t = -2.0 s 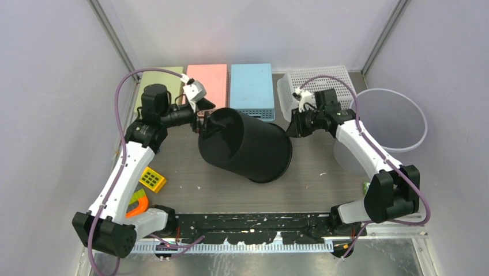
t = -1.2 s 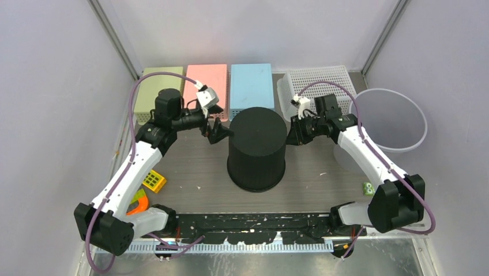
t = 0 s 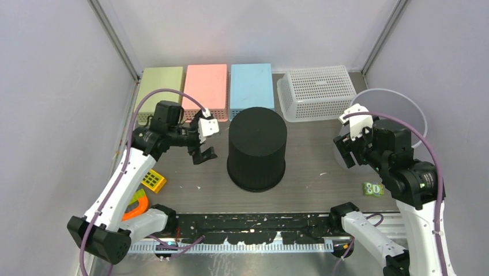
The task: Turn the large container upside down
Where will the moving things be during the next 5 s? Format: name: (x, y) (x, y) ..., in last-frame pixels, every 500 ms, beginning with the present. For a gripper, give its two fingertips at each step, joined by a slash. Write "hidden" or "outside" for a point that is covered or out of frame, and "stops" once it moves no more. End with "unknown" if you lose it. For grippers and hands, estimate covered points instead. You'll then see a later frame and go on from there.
black bucket: (257, 149) (257, 149) (257, 149) (259, 149) (275, 149) (298, 146) (306, 142) stops
large grey bucket: (380, 130) (380, 130) (380, 130) (380, 128) (399, 99) (395, 63) (353, 45) (263, 90) (229, 125) (226, 144) (226, 147)
robot's left gripper: (213, 131)/(218, 156) (212, 129)/(219, 152) (214, 128)/(222, 150) (221, 129)/(227, 150) (238, 130)/(243, 151) (261, 121)/(272, 139) (201, 84)/(221, 99) (149, 104)/(173, 117) (139, 106)/(165, 116) stops
robot's right gripper: (344, 148)/(366, 136) (343, 145)/(364, 133) (346, 141)/(362, 133) (351, 138)/(351, 137) (367, 104)/(369, 104) (376, 72)/(378, 71) (337, 53)/(339, 52) (242, 104)/(243, 102) (230, 148)/(230, 146) (229, 168)/(229, 166) (233, 180)/(229, 162)

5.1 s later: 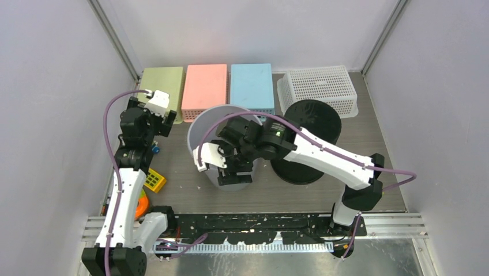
black bucket: (306, 142) (306, 142) (306, 142) (306, 142) (308, 140) (312, 138) (330, 138) (348, 138) (359, 136) (368, 135) (368, 135)
robot's left gripper: (139, 109)/(165, 117) (141, 110)/(166, 119) (147, 111)/(171, 121) (154, 114)/(177, 125) stops
robot's right gripper: (234, 181)/(229, 158) (264, 150)/(267, 122) (269, 131)/(281, 110) (270, 124)/(285, 104) (278, 132)/(290, 112) (291, 130)/(301, 116) (312, 134)/(323, 122) (332, 131)/(345, 121) (345, 132)/(358, 122) (348, 130)/(366, 116) (325, 134)/(341, 111)

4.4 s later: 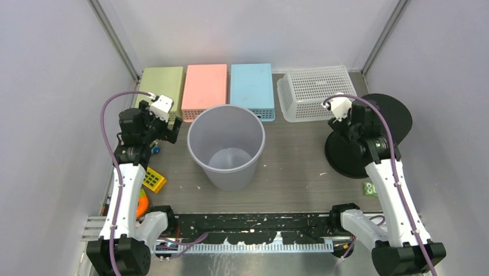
large grey bucket: (226, 147) (226, 147) (226, 147) (226, 147) (230, 147) (236, 160) (246, 143) (245, 137) (245, 147) (247, 156) (247, 158)
robot's left gripper: (157, 115)/(179, 126) (157, 115)/(179, 126) (157, 115)/(179, 126) (156, 116)/(178, 127) (156, 117)/(178, 127) (156, 117)/(178, 127) (155, 117)/(177, 127) (155, 117)/(177, 127) (156, 117)/(178, 127) (158, 117)/(179, 127) (169, 121)/(188, 133)
robot's right gripper: (350, 129)/(366, 117) (331, 129)/(349, 108) (290, 176)/(284, 148) (257, 175)/(249, 153) (248, 172)/(245, 164) (250, 176)/(249, 175) (257, 147)/(257, 146) (257, 129)/(257, 129) (262, 128)/(263, 128) (271, 141)/(277, 140) (276, 135)/(284, 133)

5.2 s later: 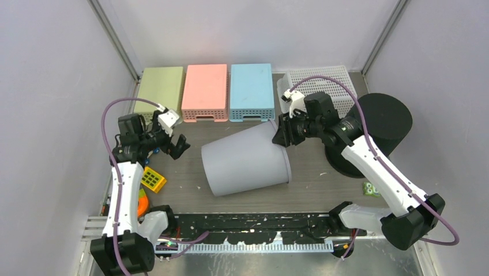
large grey bucket: (248, 159) (252, 155) (259, 150) (258, 154) (256, 160) (259, 159) (262, 158) (264, 156) (268, 151) (272, 152) (275, 153)
robot's left gripper: (174, 128)/(190, 144) (195, 143)/(205, 163) (209, 139)/(218, 159) (217, 125)/(226, 145) (216, 135)/(218, 161) (218, 155)/(216, 179) (220, 145)/(224, 169) (223, 141)/(229, 163) (228, 129)/(236, 150) (232, 120)/(242, 140) (235, 115)/(245, 135)
robot's right gripper: (274, 140)/(281, 137) (281, 134)/(286, 131) (290, 130)/(291, 129) (281, 127)/(282, 127) (280, 128)/(281, 127) (278, 126)/(280, 125) (282, 118)/(284, 117) (285, 117)/(286, 117) (291, 115)/(293, 115) (295, 118)/(296, 118) (296, 122)/(297, 122)

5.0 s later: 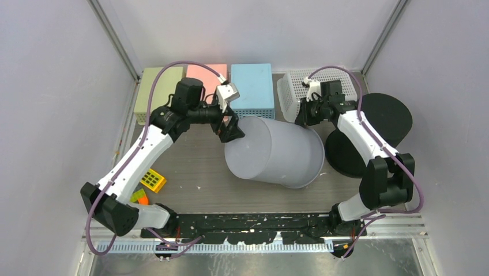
large grey bucket: (274, 152) (286, 155) (304, 180) (302, 180) (290, 176) (283, 174) (281, 170) (274, 158) (267, 147) (263, 138) (263, 135)
robot's left gripper: (236, 115)/(245, 134) (238, 113)/(249, 132) (241, 112)/(250, 132) (250, 125)/(250, 150) (248, 136)/(244, 163) (252, 140)/(247, 166) (227, 117)/(232, 144) (197, 108)/(211, 128) (192, 106)/(208, 125) (187, 103)/(205, 122) (190, 113)/(205, 134)
robot's right gripper: (296, 122)/(297, 122) (283, 129)/(283, 129) (280, 127)/(280, 127) (277, 117)/(277, 117) (249, 89)/(249, 89) (275, 96)/(281, 95) (321, 136)/(336, 111) (317, 191)/(318, 159) (286, 166)/(291, 140) (272, 140)/(282, 117) (283, 154)/(290, 128)

